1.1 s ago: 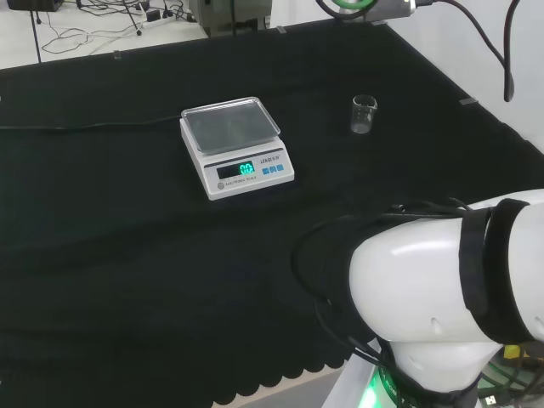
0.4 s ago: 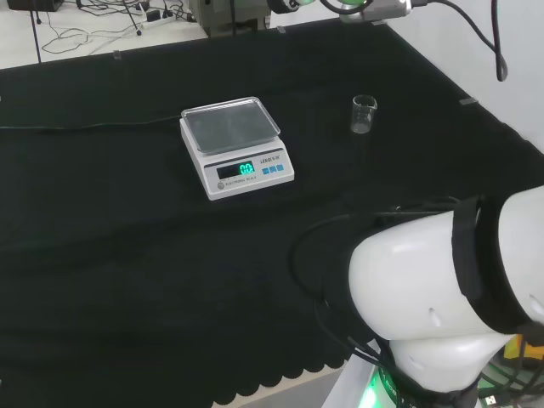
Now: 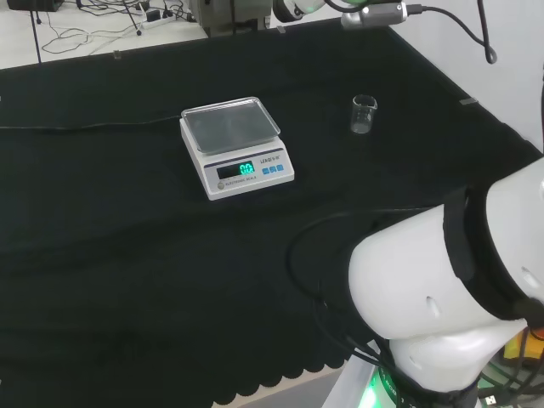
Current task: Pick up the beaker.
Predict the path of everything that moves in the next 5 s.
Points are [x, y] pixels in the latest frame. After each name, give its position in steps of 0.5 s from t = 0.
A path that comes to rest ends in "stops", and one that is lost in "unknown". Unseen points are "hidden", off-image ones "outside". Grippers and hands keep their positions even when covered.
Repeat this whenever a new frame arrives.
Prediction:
robot's hand: outside [302, 2] [329, 11] [336, 15] [338, 25] [334, 48] [338, 62] [343, 72] [345, 76] [348, 82] [347, 95]

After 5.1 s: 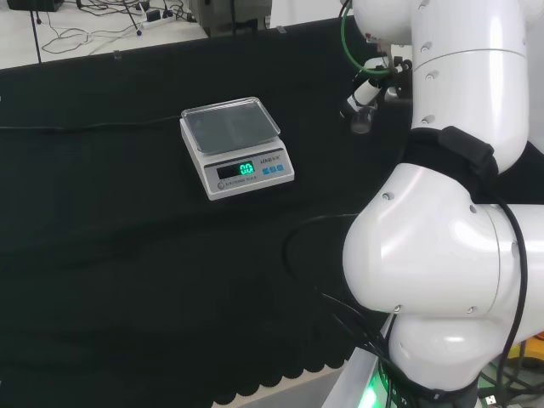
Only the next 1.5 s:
robot's hand: [347, 99] [352, 105] [359, 115] [357, 131]

